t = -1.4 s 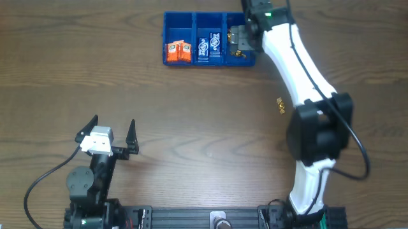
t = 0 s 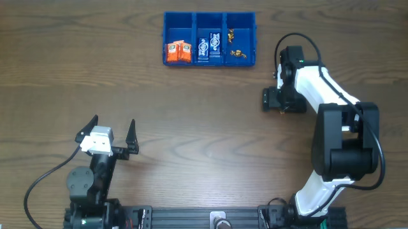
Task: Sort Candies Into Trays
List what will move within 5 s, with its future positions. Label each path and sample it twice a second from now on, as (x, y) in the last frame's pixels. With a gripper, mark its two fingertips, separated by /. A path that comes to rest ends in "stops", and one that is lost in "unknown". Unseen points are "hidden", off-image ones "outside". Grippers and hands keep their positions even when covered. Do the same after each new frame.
gold wrapped candy: (280, 106) (280, 105) (280, 105) (280, 105) hidden (240, 39) (240, 37) stops
robot's right gripper: (267, 108)/(290, 109) (272, 105)/(289, 107) (277, 105)/(285, 106) (278, 105)/(282, 105) (251, 52)/(256, 51) (232, 23)/(237, 23) (231, 23)/(247, 23) (242, 21)/(273, 21) (309, 36)/(355, 41) (289, 106)/(327, 107) (277, 117)/(311, 114)

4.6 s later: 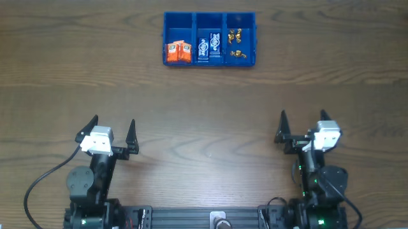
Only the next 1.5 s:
robot's right gripper: (284, 111)/(320, 110) (277, 118)/(310, 115) stops

